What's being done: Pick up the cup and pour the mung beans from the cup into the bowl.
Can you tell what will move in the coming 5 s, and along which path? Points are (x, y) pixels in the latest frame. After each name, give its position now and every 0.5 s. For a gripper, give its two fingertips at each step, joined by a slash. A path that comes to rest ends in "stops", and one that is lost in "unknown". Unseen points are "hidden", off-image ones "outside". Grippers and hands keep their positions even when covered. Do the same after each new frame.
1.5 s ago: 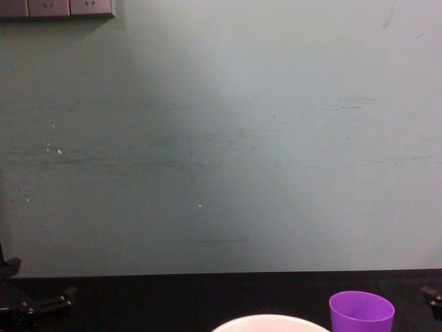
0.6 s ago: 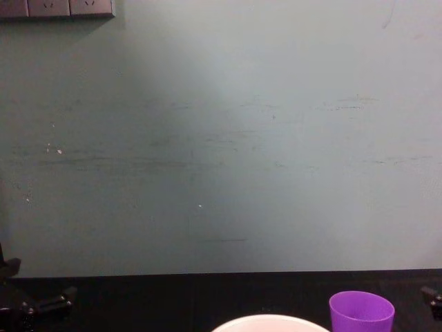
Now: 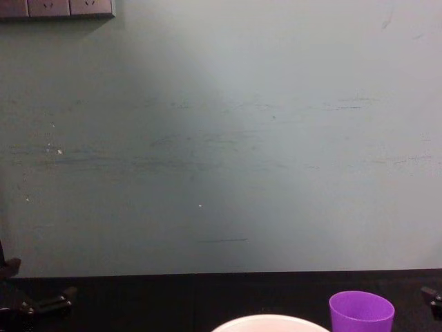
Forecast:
right gripper: (423, 291)/(441, 263) (426, 299)/(441, 270) (430, 306)/(441, 278) outside (369, 331)/(416, 322) (358, 331)/(406, 318) (346, 331)/(392, 313) (332, 331)/(378, 309) (328, 329)/(373, 308) (329, 327)/(370, 309) (333, 321)/(370, 305)

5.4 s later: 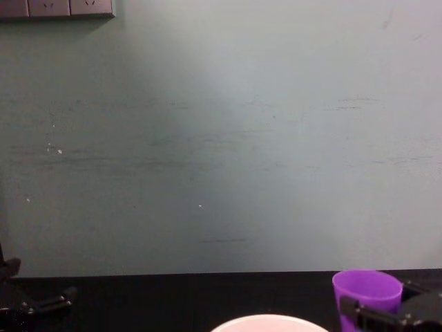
purple plastic cup: (366, 315) (393, 249) (400, 184) (401, 174) stops
right gripper: (341, 304)/(380, 287) (365, 230)/(404, 221) (372, 163)/(412, 159) (372, 153)/(412, 149) stops

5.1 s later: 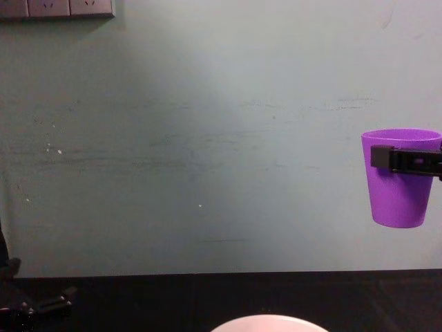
purple plastic cup: (401, 177) (401, 177) (401, 177) (401, 177) (401, 177) (401, 177) (401, 177) (401, 177) (403, 184) (395, 219) (381, 263)
right gripper: (372, 156)/(412, 151) (372, 156)/(412, 151) (372, 156)/(412, 151) (372, 156)/(412, 151) (372, 156)/(412, 151) (372, 156)/(412, 151) (372, 156)/(412, 151) (372, 156)/(412, 151) (374, 165)/(414, 158) (366, 203)/(407, 191) (353, 253)/(393, 232)

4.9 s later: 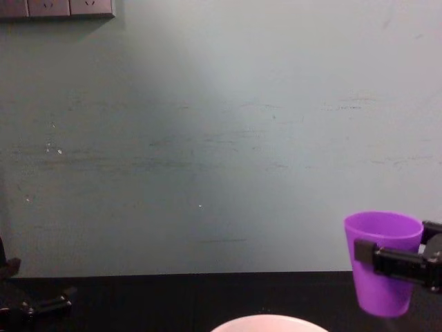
purple plastic cup: (383, 262) (374, 268) (365, 274) (356, 279) (347, 282) (339, 284) (333, 287) (327, 291) (326, 292) (326, 290) (325, 287)
mung beans: hidden hidden hidden (365, 289) hidden hidden hidden (326, 306) (320, 311) (318, 311) (315, 312)
right gripper: (355, 250)/(396, 232) (347, 269)/(381, 236) (340, 288)/(366, 240) (332, 306)/(352, 243) (324, 310)/(337, 247) (318, 314)/(323, 250) (317, 318)/(312, 254) (317, 322)/(302, 258) (319, 325)/(299, 260) (319, 324)/(297, 260) (319, 323)/(294, 258)

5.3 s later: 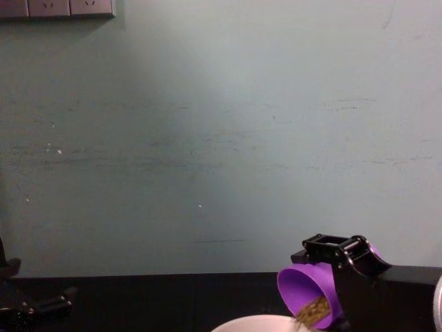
purple plastic cup: (325, 286) (328, 282) (334, 270) (340, 257) (369, 249) (386, 260) (378, 284) (370, 313) (370, 319) (369, 325) (369, 330)
right gripper: (320, 322)/(291, 258) (323, 322)/(291, 261) (326, 306)/(305, 243) (329, 290)/(318, 226) (344, 270)/(369, 212) (358, 259)/(400, 227) (352, 275)/(393, 256) (345, 303)/(384, 288) (345, 309)/(383, 294) (345, 315)/(382, 299) (344, 320)/(383, 302)

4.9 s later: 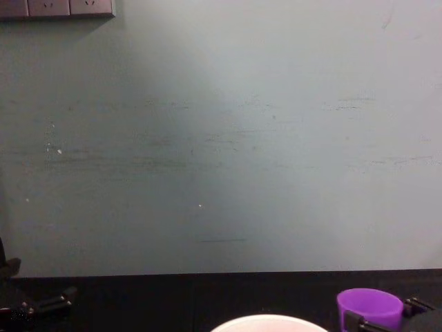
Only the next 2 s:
right gripper: (345, 320)/(381, 304) (346, 307)/(393, 283) (364, 247)/(416, 223) outside outside

